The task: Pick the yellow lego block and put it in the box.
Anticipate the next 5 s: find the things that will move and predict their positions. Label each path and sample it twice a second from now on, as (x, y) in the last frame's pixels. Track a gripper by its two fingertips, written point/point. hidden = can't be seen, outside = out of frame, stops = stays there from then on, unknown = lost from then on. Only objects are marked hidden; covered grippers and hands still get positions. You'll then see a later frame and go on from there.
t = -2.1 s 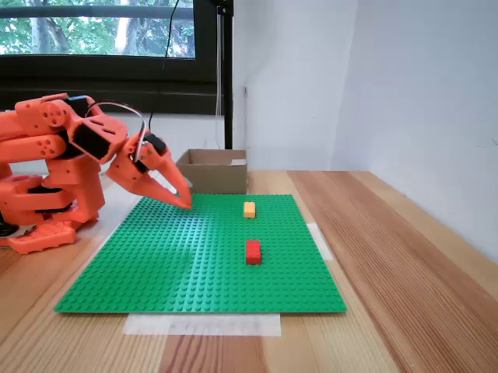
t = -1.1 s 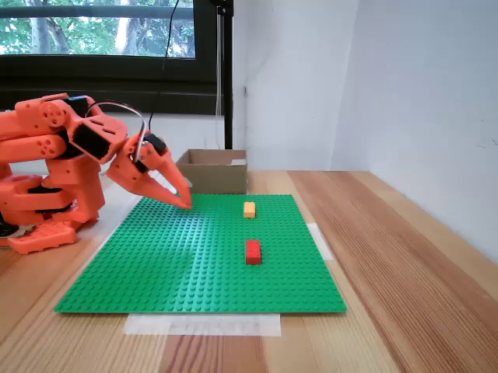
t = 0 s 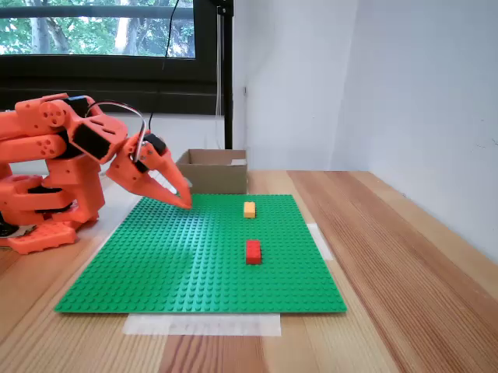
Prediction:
gripper: (188, 215)/(188, 215) (188, 215)/(188, 215) (188, 215)/(188, 215) (188, 215)/(188, 215) (182, 213)/(182, 212) (187, 191)/(187, 191) (204, 183)/(205, 183) (225, 184)/(226, 183) (237, 191)/(238, 191) (240, 192)/(247, 192) (237, 200)/(248, 200)

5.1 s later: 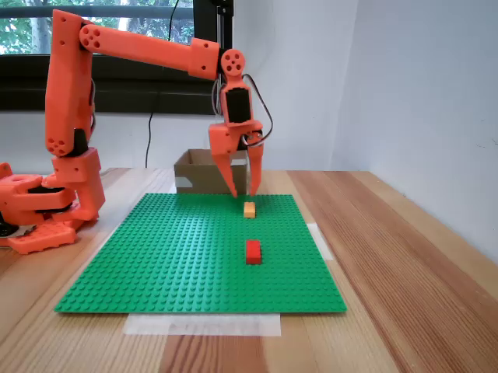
yellow lego block: (249, 210) (249, 210) (249, 210) (249, 210) (250, 210) (251, 211) (249, 211) (247, 204) (247, 187) (245, 168) (238, 148)
gripper: (237, 202)/(249, 201) (237, 208)/(254, 208) (239, 213)/(257, 214) (241, 217)/(257, 218) (244, 218)/(259, 218) (244, 219)/(252, 219) (244, 222)/(253, 222) (242, 213)/(251, 213) (244, 196)/(252, 194) (243, 176)/(252, 173) (236, 154)/(245, 150)

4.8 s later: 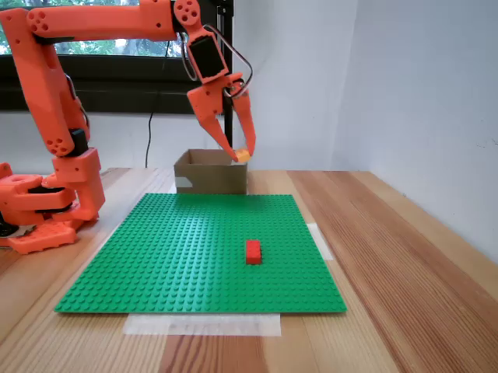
yellow lego block: (242, 155) (233, 138) (224, 126) (216, 124) (214, 131) (212, 143) (209, 152) (207, 162) (213, 162) hidden hidden
gripper: (240, 164)/(248, 161) (229, 142)/(237, 138) (222, 133)/(229, 128) (213, 128)/(220, 124) (213, 138)/(219, 135) (209, 148)/(215, 146) (205, 156)/(210, 154) (203, 168)/(209, 165) (209, 168)/(215, 166) (214, 175)/(220, 173) (215, 177)/(220, 175)

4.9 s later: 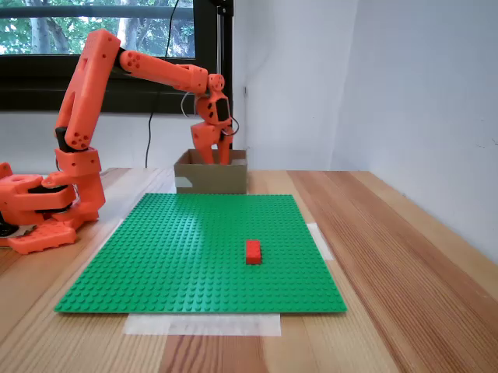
gripper: (215, 177)/(220, 175) (213, 176)/(222, 173) (214, 164)/(228, 159) (213, 149)/(227, 142) (213, 139)/(229, 130) (219, 138)/(237, 126) (221, 144)/(242, 125) (210, 156)/(227, 137) (197, 175)/(206, 164) (191, 189)/(193, 187) (188, 201)/(188, 201)

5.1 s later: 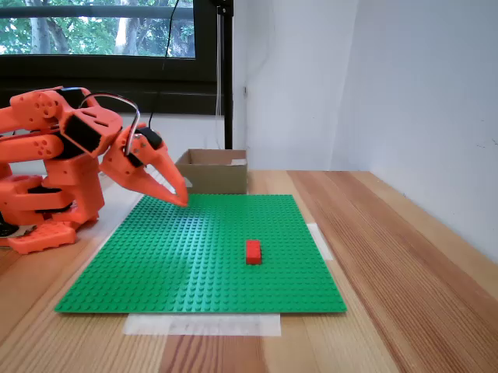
gripper: (187, 202)/(188, 202) (191, 214)/(191, 214) stops

